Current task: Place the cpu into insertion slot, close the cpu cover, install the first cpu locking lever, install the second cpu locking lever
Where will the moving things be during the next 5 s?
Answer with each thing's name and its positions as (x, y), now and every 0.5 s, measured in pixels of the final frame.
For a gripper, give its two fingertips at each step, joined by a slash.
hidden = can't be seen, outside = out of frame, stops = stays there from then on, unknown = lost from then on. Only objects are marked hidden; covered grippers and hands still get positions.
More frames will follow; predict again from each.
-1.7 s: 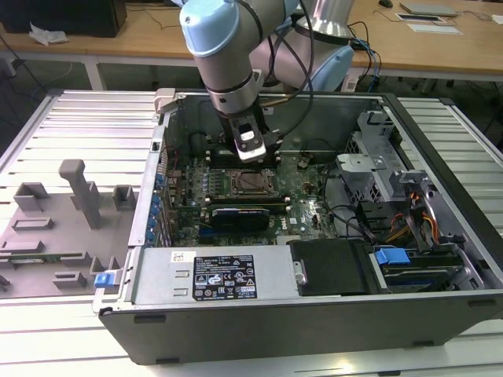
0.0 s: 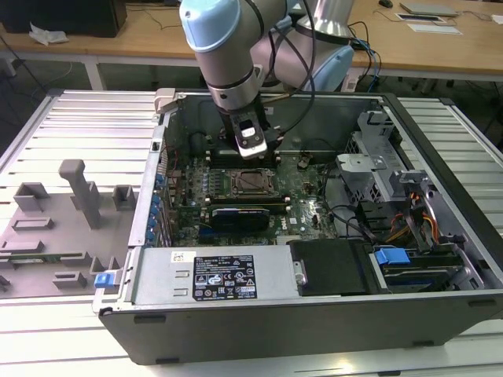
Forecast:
gripper: (259, 165)/(259, 165) (260, 163)/(260, 163) (260, 163)/(260, 163) (257, 168)/(256, 168) (253, 171)/(253, 171) (251, 173)/(250, 173) stops

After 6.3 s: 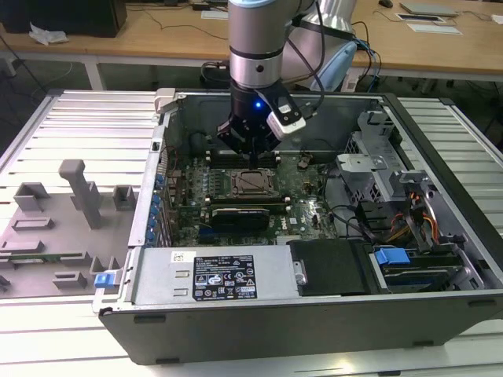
gripper: (253, 167)/(253, 167) (253, 167)/(253, 167) (253, 167)/(253, 167) (253, 167)/(253, 167) (254, 165)/(253, 165) (254, 167)/(253, 167) (255, 174)/(254, 174) (255, 180)/(255, 180) (255, 182)/(255, 182) (254, 184)/(254, 184) (252, 187)/(252, 187)

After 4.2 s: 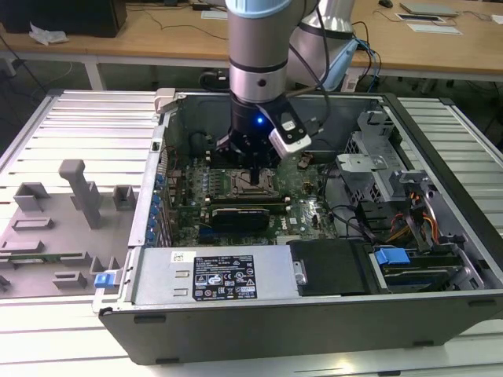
gripper: (255, 183)/(254, 183) (254, 185)/(253, 185) (250, 189)/(250, 189) (246, 190)/(246, 190) (244, 191)/(243, 191) (243, 191)/(243, 191) (242, 191)/(241, 191) (239, 193)/(239, 193) (239, 193)/(238, 193) (237, 192)/(237, 192) (234, 193)/(234, 193)

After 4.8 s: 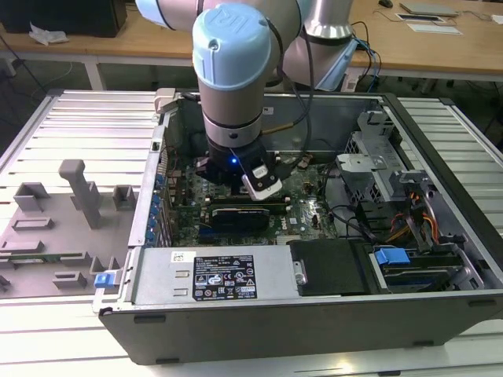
gripper: (236, 192)/(236, 192) (232, 193)/(232, 193) (230, 191)/(230, 191) (228, 191)/(228, 191) (228, 188)/(228, 188) (228, 180)/(228, 180) (229, 178)/(229, 178) (232, 179)/(232, 180) (237, 181)/(236, 181) (244, 181)/(244, 181) (247, 184)/(247, 184)

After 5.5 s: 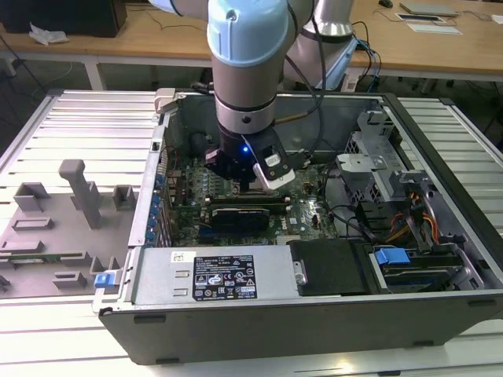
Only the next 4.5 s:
gripper: (245, 189)/(245, 189) (238, 192)/(238, 192) (235, 192)/(235, 193) (234, 194)/(234, 194) (232, 195)/(232, 195) (232, 195)/(231, 195) (232, 194)/(231, 194) (231, 195)/(231, 195) (231, 192)/(231, 192) (231, 185)/(231, 185)

